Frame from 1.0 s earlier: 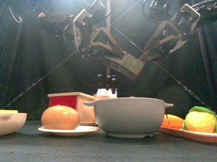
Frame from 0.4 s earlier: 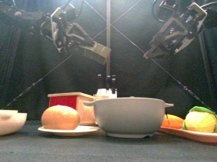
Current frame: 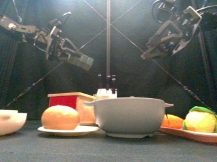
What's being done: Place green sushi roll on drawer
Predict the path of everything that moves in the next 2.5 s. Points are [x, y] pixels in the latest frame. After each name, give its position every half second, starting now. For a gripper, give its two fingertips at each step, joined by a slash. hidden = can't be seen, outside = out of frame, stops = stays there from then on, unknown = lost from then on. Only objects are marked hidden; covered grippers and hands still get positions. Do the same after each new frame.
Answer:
green sushi roll: [80, 61] [80, 74] [79, 82] [77, 87] [76, 89] [76, 90]
robot's left gripper: [77, 58]/[81, 51] [77, 70]/[82, 64] [75, 78]/[81, 72] [72, 83]/[79, 77] stops
robot's right gripper: [150, 41]/[144, 55] [142, 46]/[140, 57] [149, 51]/[144, 63] [150, 51]/[144, 62] [151, 52]/[145, 64] [151, 52]/[145, 64]

